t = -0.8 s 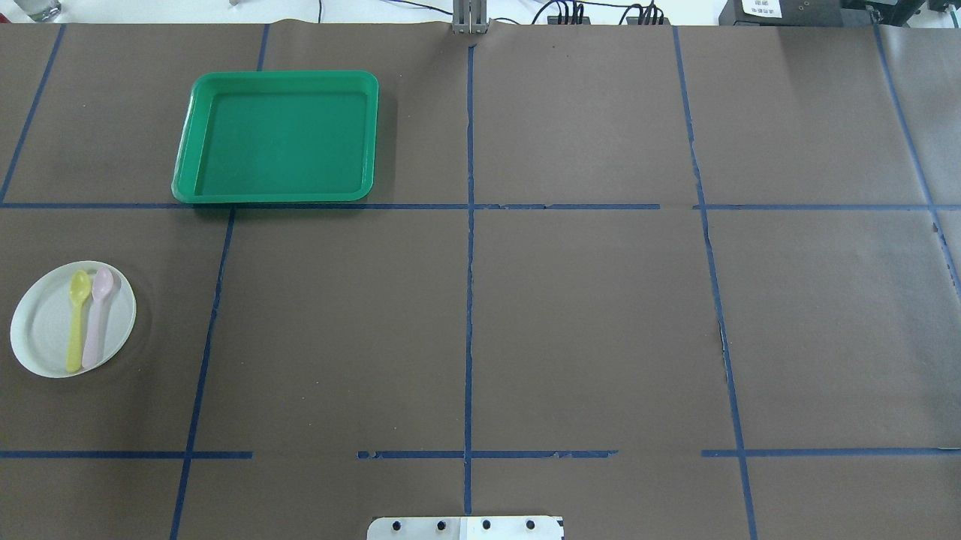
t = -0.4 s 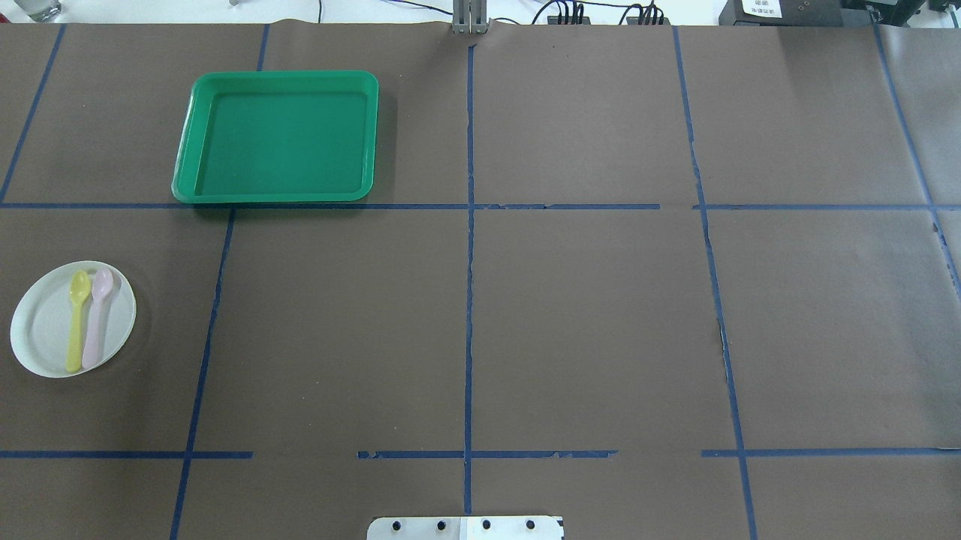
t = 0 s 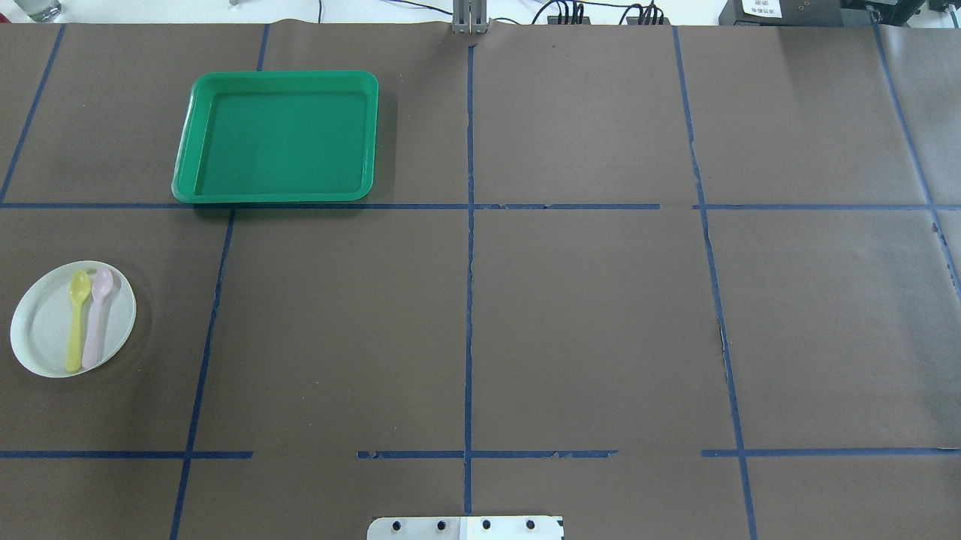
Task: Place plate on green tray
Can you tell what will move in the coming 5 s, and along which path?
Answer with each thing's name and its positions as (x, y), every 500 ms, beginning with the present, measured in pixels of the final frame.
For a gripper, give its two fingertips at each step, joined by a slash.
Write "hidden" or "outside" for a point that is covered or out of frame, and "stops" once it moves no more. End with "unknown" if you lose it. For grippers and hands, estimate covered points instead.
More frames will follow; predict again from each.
white plate with two spoons: (74, 320) (74, 320) (74, 320) (74, 320) (74, 320) (74, 320) (80, 313) (101, 291) (156, 232) (210, 174) (254, 130)
black gripper: outside outside outside (16, 288)/(0, 300) (27, 301)/(4, 305) (39, 312)/(18, 312) (36, 306)/(25, 307) (52, 286)/(47, 288) (107, 236)/(102, 239) (162, 187)/(157, 191) (206, 148)/(200, 153)

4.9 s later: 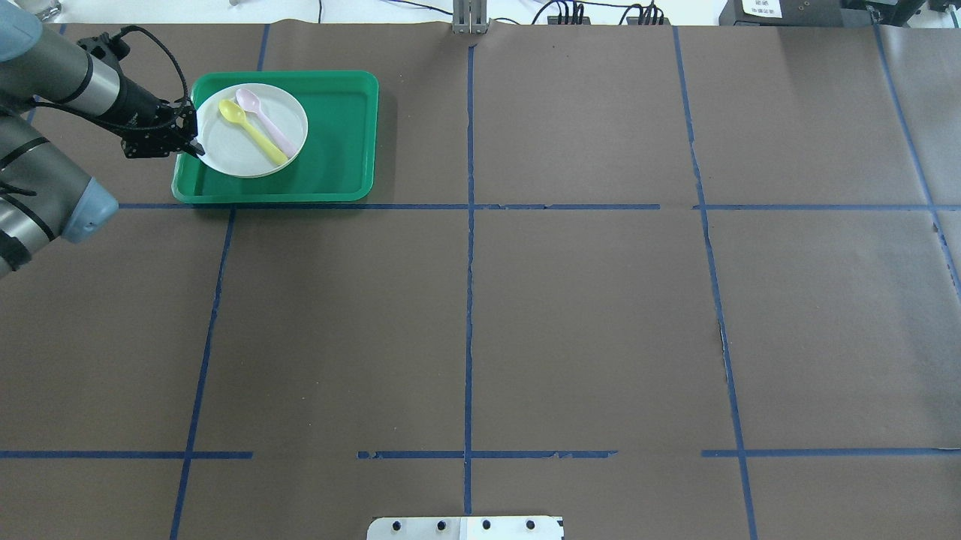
white plate with two spoons: (251, 131) (262, 129) (273, 127) stops
black gripper: (203, 150)/(198, 154) (216, 141)/(207, 149) (228, 131)/(215, 144) (220, 120)/(180, 148) (160, 130)/(114, 156) outside outside outside outside outside outside

